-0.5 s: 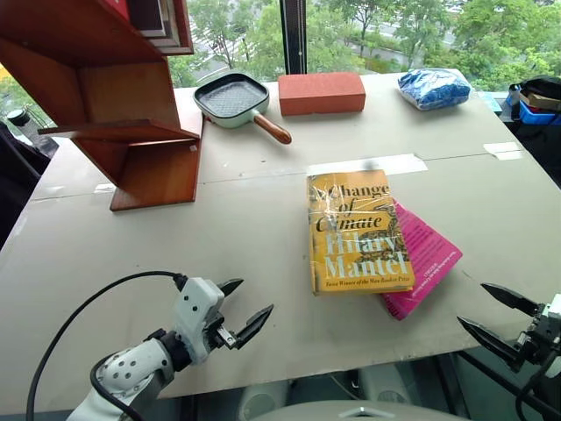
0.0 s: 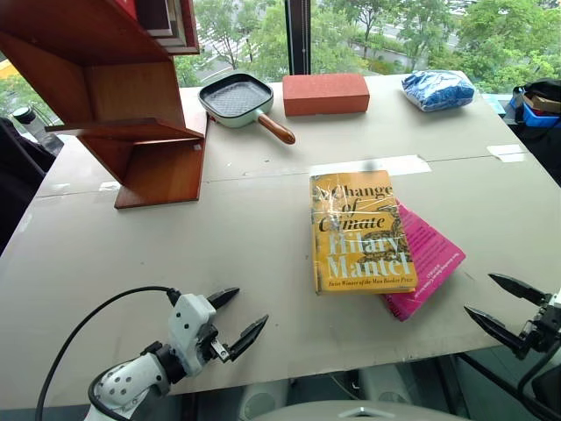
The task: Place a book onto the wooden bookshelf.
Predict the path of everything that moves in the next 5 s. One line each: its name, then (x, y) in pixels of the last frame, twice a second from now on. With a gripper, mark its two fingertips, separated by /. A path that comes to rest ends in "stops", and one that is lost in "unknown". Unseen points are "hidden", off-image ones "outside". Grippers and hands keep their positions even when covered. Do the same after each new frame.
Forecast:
yellow book: (357, 231) (362, 232) (368, 234) (375, 235) (380, 236) (366, 196) (294, 31) (233, 57) (173, 83) (143, 97) (123, 100)
left gripper: (240, 288)/(269, 315) (283, 280)/(297, 297) (326, 272)/(325, 280) (352, 263)/(345, 271) (366, 258)/(359, 269) (352, 231)/(348, 239) (231, 63)/(240, 81) (189, 74)/(195, 93) (148, 85)/(149, 106) (123, 95)/(123, 116) (106, 95)/(106, 117)
right gripper: (487, 274)/(464, 306) (499, 272)/(478, 315) (510, 270)/(492, 324) (513, 266)/(496, 324) (513, 257)/(494, 315) (509, 238)/(488, 293) (451, 155)/(430, 194) (424, 133)/(408, 171) (397, 111)/(386, 148) (391, 105)/(376, 140) (388, 102)/(369, 137)

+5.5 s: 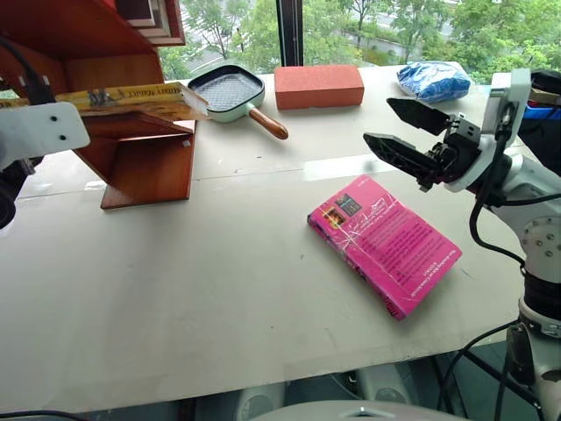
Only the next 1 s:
left gripper: (88, 95)/(88, 118) (44, 81)/(60, 123) (234, 233)/(265, 259)
right gripper: (386, 99)/(363, 134) (387, 101)/(364, 135) (433, 210)/(408, 241)

